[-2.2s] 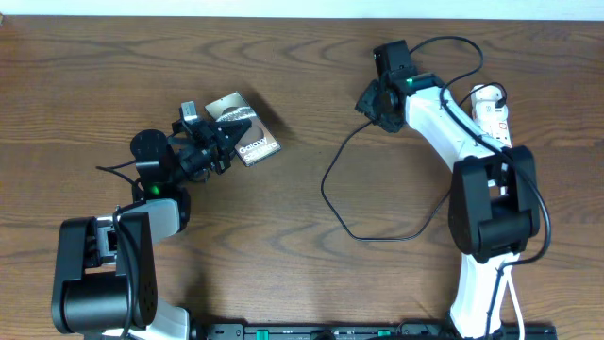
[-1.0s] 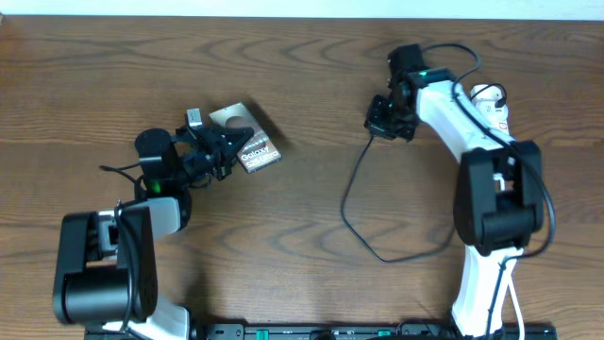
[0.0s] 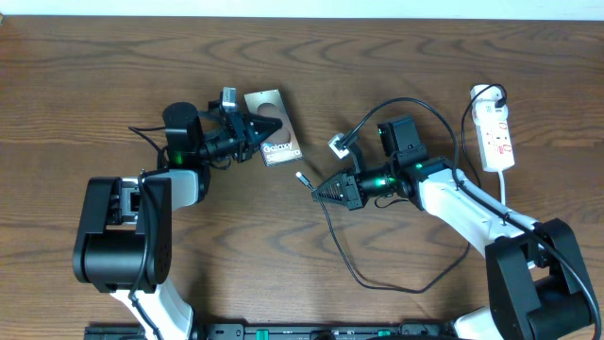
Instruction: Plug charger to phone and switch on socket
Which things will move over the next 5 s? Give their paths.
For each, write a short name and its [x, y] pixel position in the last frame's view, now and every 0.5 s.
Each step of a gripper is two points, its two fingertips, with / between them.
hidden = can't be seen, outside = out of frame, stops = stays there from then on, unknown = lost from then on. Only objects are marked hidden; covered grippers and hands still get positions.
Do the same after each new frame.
Galaxy smartphone: [273, 127] [272, 123] [269, 109] [269, 106] stops
black charging cable: [411, 206] [409, 203] [402, 198] [400, 196] [400, 194] stops
robot's left gripper: [279, 125]/[279, 124] [278, 118]/[278, 117] [276, 103]/[276, 102] [274, 101]/[274, 101] [274, 99]/[274, 98] stops
robot's right gripper: [314, 194]/[314, 194] [312, 184]/[312, 184] [304, 171]/[304, 171] [301, 171]/[301, 171] [307, 165]/[307, 165] [307, 162]/[307, 162] [302, 159]/[302, 159] [299, 157]/[299, 157] [299, 161]/[299, 161] [304, 159]/[304, 159] [304, 159]/[304, 159]

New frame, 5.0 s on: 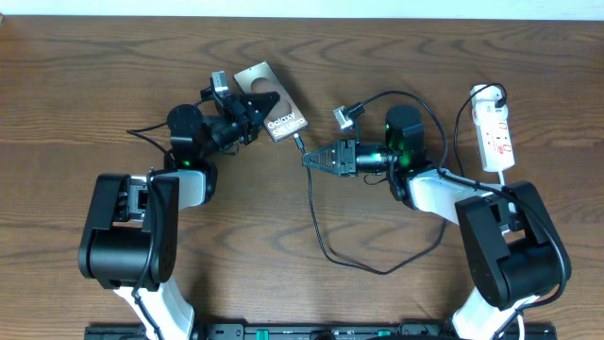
Galaxy smartphone: [271, 102] [271, 102] [271, 102] [270, 101] [271, 102] [273, 103] [276, 104] [277, 105] [277, 108] [269, 126] [273, 147]
black charging cable: [398, 191] [397, 191] [397, 191] [397, 190] [397, 191] [397, 192] [396, 193] [396, 194] [396, 195] [395, 202] [398, 211]
robot's left gripper: [276, 97]/[276, 96] [276, 97]/[276, 96] [276, 97]/[276, 96] [276, 96]/[276, 96] [276, 94]/[276, 94] [281, 96]/[281, 95] [285, 101]/[285, 101] [286, 103]/[286, 103] [290, 109]/[290, 108] [263, 117]/[263, 117] [281, 151]/[281, 150]
robot's right gripper: [304, 159]/[304, 159] [301, 160]/[301, 160] [302, 160]/[302, 160] [301, 158]/[301, 158] [301, 158]/[301, 158] [301, 158]/[301, 158] [301, 158]/[301, 158] [301, 158]/[301, 158] [299, 151]/[303, 156] [317, 138]/[319, 141] [331, 152]/[350, 162]

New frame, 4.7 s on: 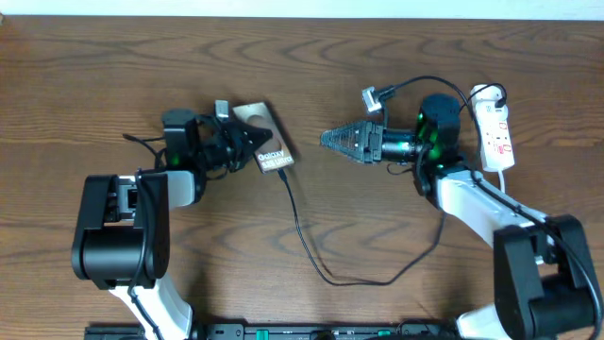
Galaxy smartphone: [263, 137] [279, 148] [287, 143] [287, 148] [283, 151] stops
robot's left gripper: [269, 135]/[270, 134] [283, 148]/[284, 147] [293, 144]/[294, 143] [288, 150]/[310, 135] [238, 168]/[270, 152] [186, 151]/[229, 143] [171, 178]/[220, 178] stops
robot's right gripper: [324, 138]/[329, 143] [338, 149]/[362, 154] [350, 157]/[380, 160] [351, 162]/[383, 165] [362, 168]/[398, 169] [399, 167]/[445, 173] [454, 156]/[500, 175] [504, 135]/[545, 162] [507, 131]/[544, 157] [511, 119]/[547, 144] [513, 119]/[548, 144]

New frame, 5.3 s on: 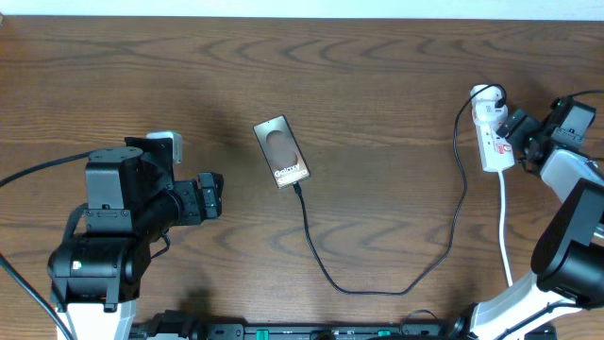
robot's right gripper: [510, 121]/[545, 146] [508, 121]/[542, 145] [506, 122]/[540, 147] [504, 123]/[538, 147] [504, 122]/[538, 146] [503, 123]/[536, 147] [502, 123]/[536, 147] [501, 123]/[536, 147] [471, 124]/[507, 142] [472, 107]/[514, 122] [489, 136]/[541, 152]

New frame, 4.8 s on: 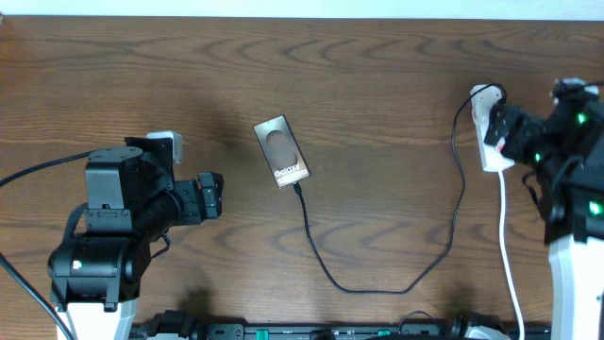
robot's left gripper: [172, 178]/[221, 178] [172, 178]/[221, 178] [172, 178]/[221, 178] [175, 179]/[224, 180] [153, 215]/[210, 225] [140, 220]/[195, 222] [173, 188]/[221, 196] [175, 191]/[223, 201] stops
robot's right gripper: [494, 109]/[544, 125] [461, 176]/[512, 188] [454, 202]/[505, 215] [454, 202]/[505, 215] [454, 203]/[505, 215] [454, 203]/[505, 215] [454, 203]/[505, 215] [454, 203]/[505, 216] [454, 203]/[505, 216] [451, 208]/[504, 218] [417, 196]/[467, 189]

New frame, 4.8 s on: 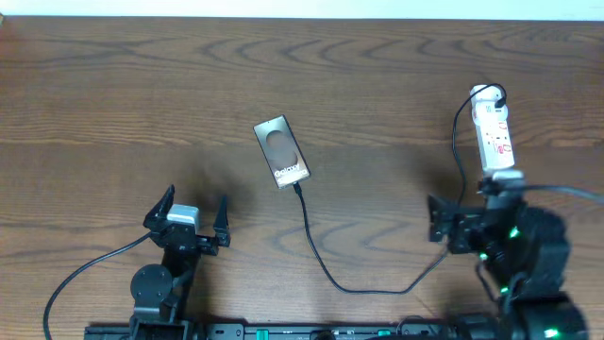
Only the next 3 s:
robot's right gripper: [432, 196]/[484, 194] [415, 200]/[463, 191] stops

